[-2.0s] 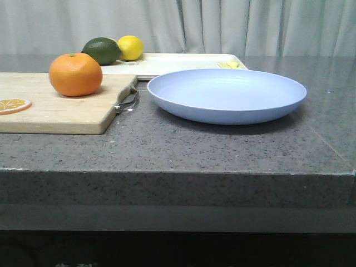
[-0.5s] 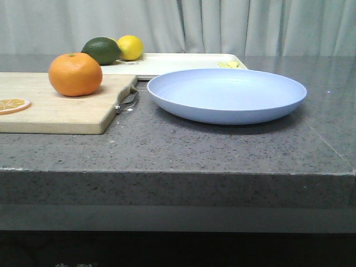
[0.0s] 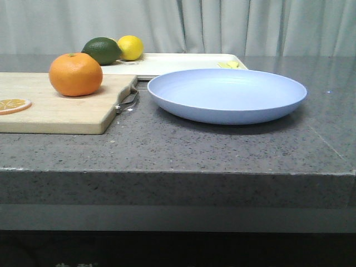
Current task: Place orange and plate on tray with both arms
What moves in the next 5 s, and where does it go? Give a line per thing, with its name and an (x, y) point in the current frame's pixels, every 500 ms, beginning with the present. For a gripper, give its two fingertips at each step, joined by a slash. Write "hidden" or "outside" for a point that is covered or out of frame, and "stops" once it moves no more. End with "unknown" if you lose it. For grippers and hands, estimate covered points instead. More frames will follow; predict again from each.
whole orange: (76, 75) (76, 75) (76, 75) (76, 75) (76, 75) (76, 75) (73, 75) (103, 53) (163, 48) (219, 83) (221, 84)
robot's left gripper: outside outside outside outside (86, 72)/(126, 72) (108, 101)/(144, 103) (104, 128)/(139, 132) (109, 113)/(140, 117) (221, 79)/(258, 80) (253, 129)/(294, 136) (244, 95)/(292, 103)

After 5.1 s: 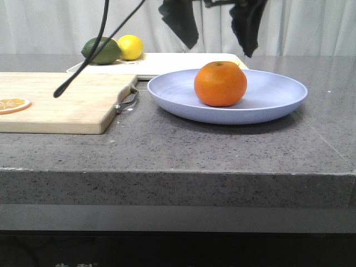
whole orange: (221, 84) (221, 84) (221, 84) (221, 84) (221, 84) (221, 84) (221, 84) (221, 84) (215, 78) (194, 59) (164, 35)
light blue plate: (227, 96) (227, 96) (227, 96) (227, 96) (227, 96) (227, 96) (227, 96) (227, 96) (224, 89) (204, 68) (171, 43)
robot's left gripper: (244, 87)/(291, 95) (261, 87)/(263, 87) (236, 71)/(236, 71) (57, 80)/(57, 80) outside outside stops
robot's right gripper: outside outside outside outside outside outside (327, 40)/outside (287, 79)/(312, 86) (290, 85)/(295, 87) (265, 45)/(268, 47) (221, 29)/(224, 30)

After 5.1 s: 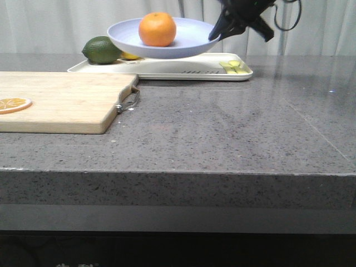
whole orange: (157, 30) (161, 47) (161, 49) (161, 52) stops
light blue plate: (164, 38) (167, 54) (167, 56) (167, 59) stops
robot's right gripper: (216, 34)/(218, 35) (214, 54)/(216, 56) (209, 52)/(221, 61) (255, 9)/(255, 9) outside outside outside stops

